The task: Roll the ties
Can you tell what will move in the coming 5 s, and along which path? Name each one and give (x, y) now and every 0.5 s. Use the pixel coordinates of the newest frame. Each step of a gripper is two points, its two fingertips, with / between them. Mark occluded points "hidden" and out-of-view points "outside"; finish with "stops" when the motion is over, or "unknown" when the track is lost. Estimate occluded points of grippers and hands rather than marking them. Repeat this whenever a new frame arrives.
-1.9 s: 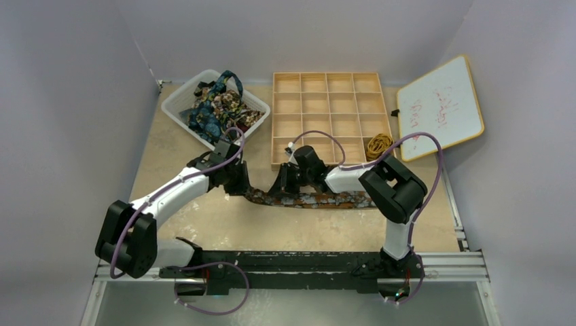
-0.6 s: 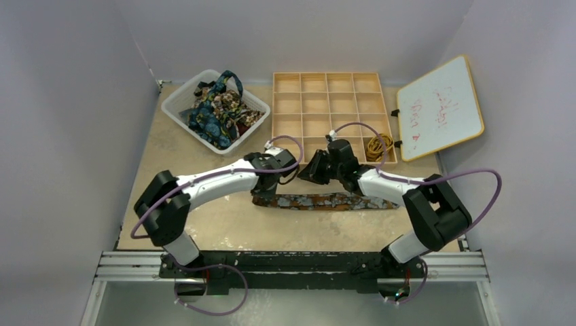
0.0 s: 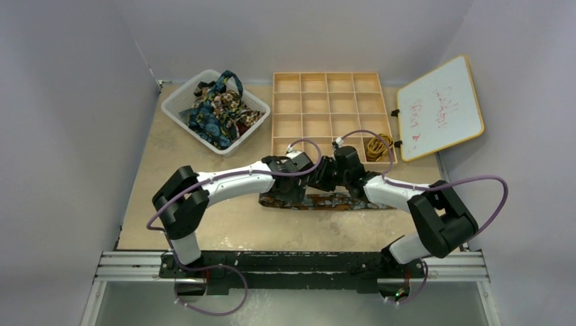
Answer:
robot's left gripper: (275, 195)/(295, 200) (270, 179)/(292, 178) (235, 191)/(254, 182) (230, 193)/(247, 182) (231, 196)/(248, 186) (230, 197)/(246, 186) (228, 197)/(245, 185) (234, 203)/(248, 192) (240, 204)/(253, 195) (243, 205)/(254, 197) (246, 207)/(255, 201)
robot's right gripper: (303, 181)/(307, 183) (294, 177)/(307, 179) (260, 196)/(271, 178) (264, 206)/(270, 185) (263, 202)/(265, 191) (255, 215)/(256, 199) (260, 205)/(272, 182) (275, 193)/(284, 192) (269, 201)/(277, 203) (273, 204)/(278, 205) (274, 204)/(279, 206)

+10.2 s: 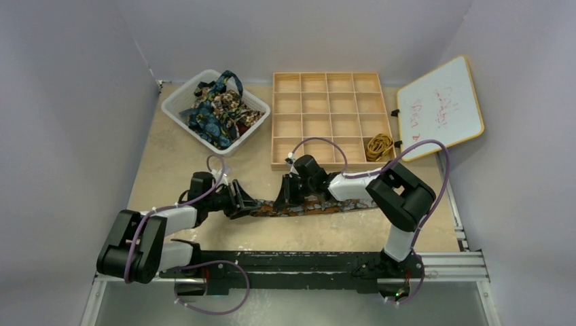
robot's left gripper: (253, 210)/(260, 205) (254, 211)/(259, 207) (253, 208)/(255, 206) (250, 204)/(254, 202) (247, 203)/(251, 202) (246, 203)/(250, 202) (245, 205)/(249, 203) (243, 196)/(247, 195) (242, 198)/(247, 197) (242, 195)/(246, 195) (245, 194)/(250, 194)
robot's right gripper: (274, 207)/(275, 207) (274, 207)/(275, 207) (273, 205)/(276, 206) (272, 202)/(274, 203) (273, 200)/(275, 200) (281, 198)/(283, 198) (281, 201)/(285, 201) (265, 201)/(268, 201) (259, 199)/(262, 199) (256, 202)/(259, 202) (257, 197)/(260, 197)

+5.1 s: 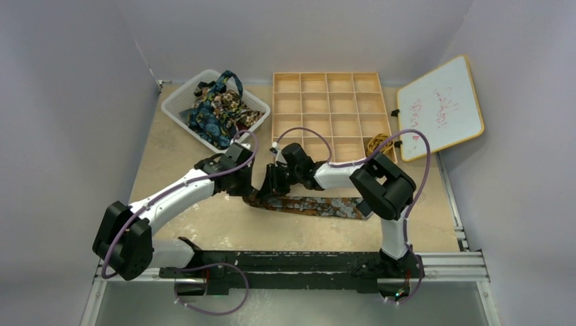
robot's left gripper: (245, 194)/(250, 194) (249, 194)/(254, 195) (256, 197)/(266, 199) (271, 200)/(290, 205) (276, 196)/(298, 200) (237, 181)/(259, 175) (228, 196)/(245, 185) (230, 196)/(246, 185) (233, 201)/(248, 191) stops
robot's right gripper: (258, 196)/(262, 196) (286, 183)/(290, 184) (297, 178)/(302, 180) (299, 181)/(305, 183) (297, 179)/(307, 181) (272, 190)/(287, 176) (267, 212)/(276, 189) (267, 213)/(271, 196) (268, 215)/(269, 204) (269, 214)/(273, 194) (287, 183)/(306, 183)

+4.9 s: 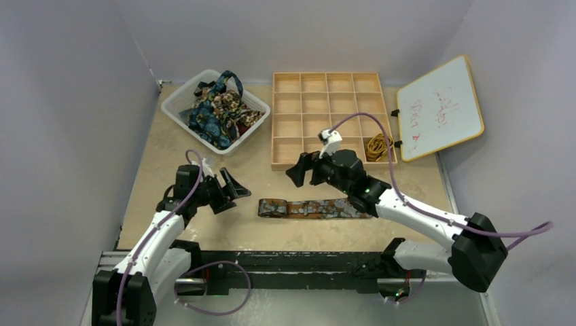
robot's left gripper: (236, 203)/(250, 192) (237, 203)/(251, 192) (238, 203)/(251, 193) (248, 207)/(257, 200) (249, 205)/(258, 199) (250, 208)/(259, 202) (254, 210)/(262, 203) (259, 206)/(267, 201) (261, 207)/(268, 204) (261, 206)/(265, 204) (258, 200)/(263, 197)
robot's right gripper: (286, 172)/(307, 166) (284, 201)/(298, 206) (281, 201)/(290, 204) (281, 204)/(287, 206) stops

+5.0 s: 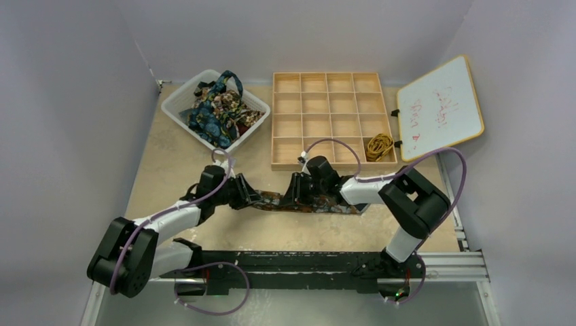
robot's left gripper: (258, 200)/(263, 198) (258, 199)/(263, 197) (259, 197)/(265, 196) (264, 194)/(271, 194) (261, 194)/(268, 194) (263, 194)/(271, 195) (266, 194)/(273, 195) (270, 194)/(277, 196) (273, 195)/(286, 199) (283, 197)/(299, 203) (274, 187)/(295, 191)
robot's right gripper: (280, 203)/(284, 204) (277, 200)/(282, 201) (277, 199)/(279, 199) (274, 198)/(276, 199) (276, 190)/(278, 191) (278, 195)/(278, 195) (275, 196)/(275, 196) (280, 192)/(281, 192) (303, 187)/(306, 188) (305, 189)/(311, 192) (299, 187)/(310, 192)

